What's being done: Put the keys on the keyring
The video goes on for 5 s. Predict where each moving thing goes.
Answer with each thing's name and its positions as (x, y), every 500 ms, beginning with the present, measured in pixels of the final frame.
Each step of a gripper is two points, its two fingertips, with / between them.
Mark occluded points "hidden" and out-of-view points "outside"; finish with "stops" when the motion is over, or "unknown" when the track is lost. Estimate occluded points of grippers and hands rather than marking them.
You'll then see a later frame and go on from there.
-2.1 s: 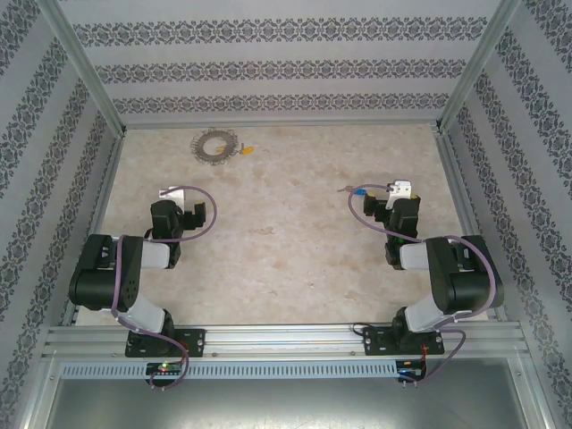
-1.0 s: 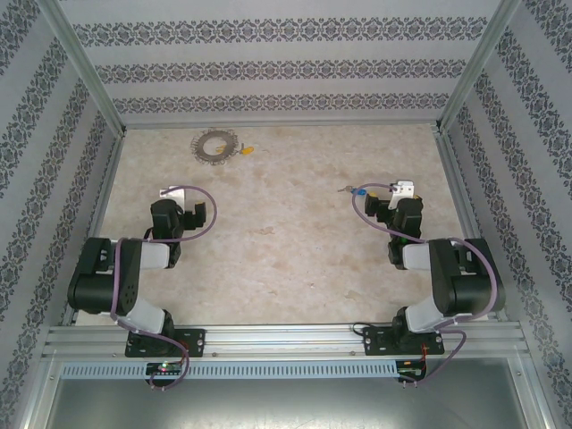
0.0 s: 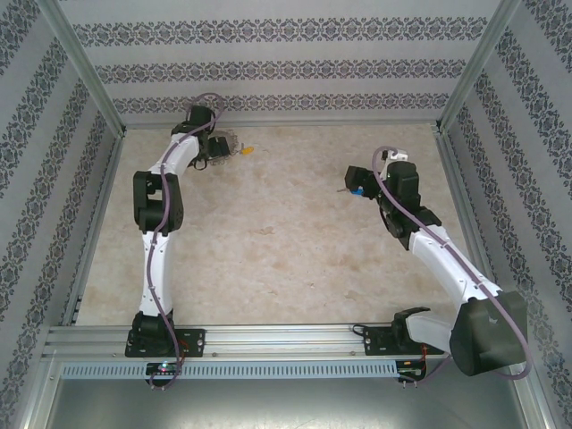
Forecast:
large metal keyring with yellow tag: (215, 147) (216, 149) (225, 191) (227, 193) (228, 194) (242, 198) (302, 221) (325, 231) stops
robot's left gripper: (195, 160)/(220, 152) (191, 173)/(217, 164) (213, 207)/(241, 199) (263, 224)/(293, 221) (234, 186)/(262, 184) (251, 194)/(277, 188) (319, 214)/(343, 203) (261, 163)/(286, 150) (230, 178)/(259, 170) (231, 183)/(259, 175) (230, 187)/(259, 179)
robot's right gripper: (354, 169)/(384, 175) (345, 179)/(375, 184) (344, 181)/(373, 188) (348, 186)/(376, 196) (346, 187)/(373, 197) (347, 183)/(375, 193) (365, 190)/(390, 206) (324, 234)/(335, 237) (321, 247)/(327, 248) stops

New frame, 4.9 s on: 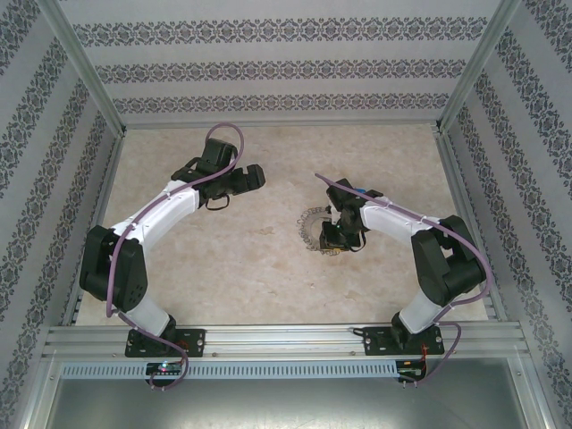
large metal keyring with yellow tag: (324, 231) (324, 231) (321, 230) (313, 227) (305, 221) (302, 227) (299, 236) (301, 241) (299, 244) (297, 244) (290, 238)
robot's left gripper: (230, 187)/(259, 179) (230, 187)/(259, 179) (235, 193)/(263, 187) (262, 207)/(279, 223) (282, 189)/(288, 213) (295, 203)/(298, 224) (302, 210)/(304, 226) (296, 212)/(297, 225) (297, 214)/(298, 225) (300, 223)/(300, 228) (292, 222)/(292, 222)
robot's right gripper: (324, 248)/(331, 249) (325, 249)/(328, 249) (322, 245)/(323, 245) (312, 238)/(312, 238) (308, 219)/(308, 218) (305, 213)/(305, 212) (305, 218)/(305, 218) (305, 221)/(305, 221) (304, 223)/(304, 222) (302, 225)/(302, 225) (306, 233)/(308, 223)

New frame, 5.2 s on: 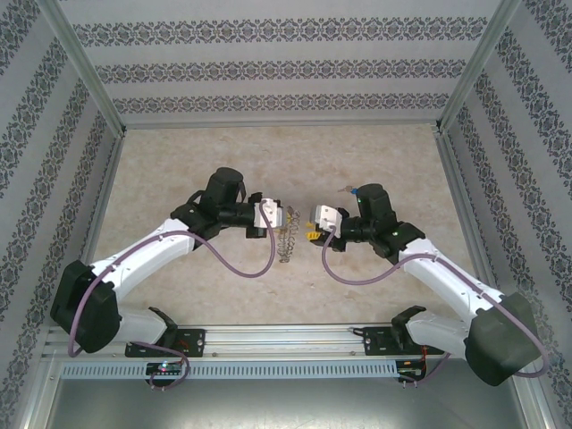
large metal keyring with yellow tag: (288, 235) (297, 240) (295, 240) (284, 239) (282, 236) (285, 240) (283, 237) (280, 236) (277, 238) stops
key with blue tag: (353, 190) (353, 190) (353, 190) (353, 190) (353, 190) (353, 190) (349, 194) (346, 198) (336, 198) stops
robot's left gripper: (289, 219)/(289, 219) (291, 226)/(291, 226) (292, 222)/(292, 222) (284, 222)/(284, 222) (280, 225)/(280, 225) (278, 222)/(278, 222) (277, 223)/(277, 223) (277, 222)/(277, 222) (275, 224)/(275, 224) (272, 222)/(272, 222) (270, 222)/(270, 222)
robot's right gripper: (305, 234)/(306, 227) (305, 228)/(306, 224) (318, 204)/(322, 196) (377, 176)/(386, 180) (366, 173)/(375, 177) (348, 191)/(354, 193) (348, 192)/(355, 195) (347, 191)/(352, 194) (339, 216)/(344, 218) (345, 186)/(352, 188) (340, 183)/(347, 185)

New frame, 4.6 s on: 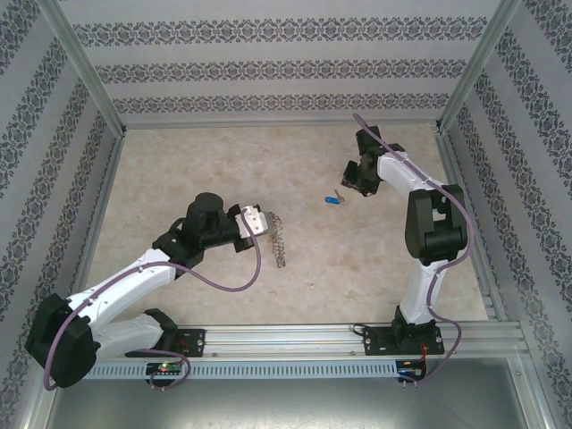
large metal keyring with yellow tag: (276, 240) (277, 239) (277, 239) (277, 240) (274, 237) (277, 239) (279, 242) (281, 243) (283, 244) (285, 247) (286, 248)
key with blue tag: (335, 198) (335, 198) (335, 198) (335, 198) (334, 199) (323, 206) (313, 213) (305, 227) (299, 244) (298, 239) (296, 229)
robot's left gripper: (271, 222)/(271, 222) (270, 222)/(270, 222) (270, 222)/(270, 222) (270, 222)/(270, 222) (270, 222)/(270, 222) (271, 224)/(271, 224) (275, 229)/(275, 229) (276, 230)/(276, 230) (280, 229)/(280, 229) (281, 232)/(281, 232) (283, 234)/(283, 234)
robot's right gripper: (347, 185)/(355, 189) (342, 184)/(349, 186) (342, 200)/(348, 200) (337, 206)/(344, 205) (340, 204)/(341, 204) (338, 204)/(339, 204) (321, 203)/(321, 203) (309, 222)/(309, 222) (302, 240)/(302, 239) (302, 233)/(303, 233) (299, 224)/(299, 224)

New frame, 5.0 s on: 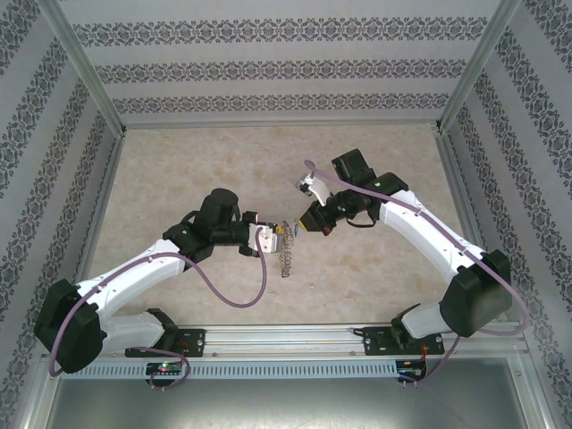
large metal keyring with yellow tag: (286, 248) (287, 245) (288, 247) (288, 250) (288, 253) (288, 257) (291, 256) stops
robot's left gripper: (283, 234)/(283, 234) (286, 227)/(286, 227) (286, 229)/(286, 229) (284, 232)/(284, 232) (287, 237)/(287, 237) (290, 241)/(290, 241) (292, 241)/(292, 241) stops
robot's right gripper: (299, 224)/(299, 224) (298, 232)/(298, 231) (298, 235)/(299, 234) (313, 232)/(314, 231) (314, 230)/(314, 230) (307, 239)/(307, 238) (304, 230)/(304, 230) (304, 233)/(304, 233) (305, 236)/(305, 236) stops

